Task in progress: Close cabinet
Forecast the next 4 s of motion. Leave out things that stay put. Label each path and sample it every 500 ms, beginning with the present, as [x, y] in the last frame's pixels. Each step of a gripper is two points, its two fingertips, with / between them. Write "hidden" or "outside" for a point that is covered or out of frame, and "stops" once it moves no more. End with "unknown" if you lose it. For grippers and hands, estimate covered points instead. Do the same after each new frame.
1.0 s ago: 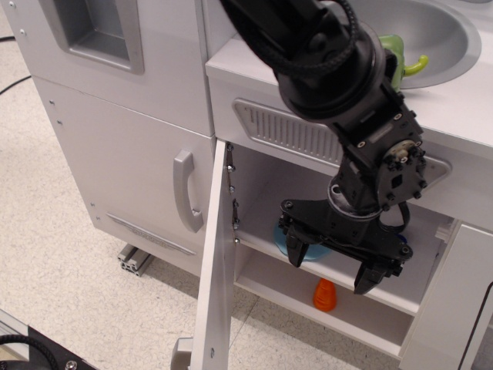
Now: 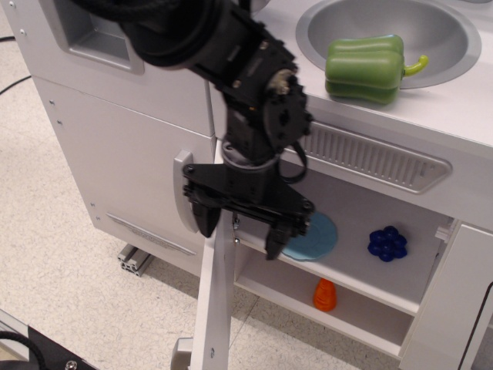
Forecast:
white cabinet door: [216, 299] [234, 296] [265, 291] [302, 270] [307, 267] [308, 265] [317, 254] [326, 236] [328, 232]
black robot gripper: [207, 237]/[270, 259] [213, 245]/[275, 261] [238, 258]/[303, 268] [277, 263]/[346, 279] [267, 275]/[334, 304] [250, 298]/[309, 327] [285, 294]/[344, 318] [311, 276]/[368, 293] [317, 276]/[375, 291]

